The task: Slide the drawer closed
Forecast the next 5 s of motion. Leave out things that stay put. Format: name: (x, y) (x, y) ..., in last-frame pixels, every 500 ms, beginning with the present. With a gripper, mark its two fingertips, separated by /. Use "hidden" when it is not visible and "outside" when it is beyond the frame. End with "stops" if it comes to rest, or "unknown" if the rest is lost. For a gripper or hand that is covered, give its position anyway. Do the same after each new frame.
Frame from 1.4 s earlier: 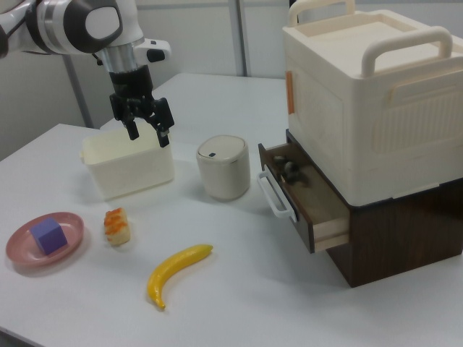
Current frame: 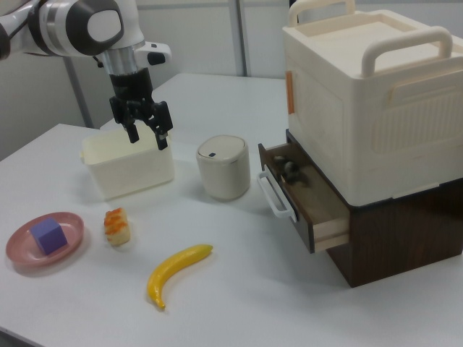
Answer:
brown drawer with white handle: (300, 195) (300, 195) (300, 195) (300, 195) (300, 195) (305, 192) (319, 185) stops
gripper: (165, 149)/(139, 143) (157, 151)/(149, 150) (159, 154)/(159, 154) (196, 177)/(195, 176) (234, 199)/(234, 199) (271, 197)/(271, 197) (303, 199)/(303, 199) (303, 198)/(303, 198) (246, 181)/(244, 179) (186, 155)/(173, 151) (177, 143)/(149, 139)

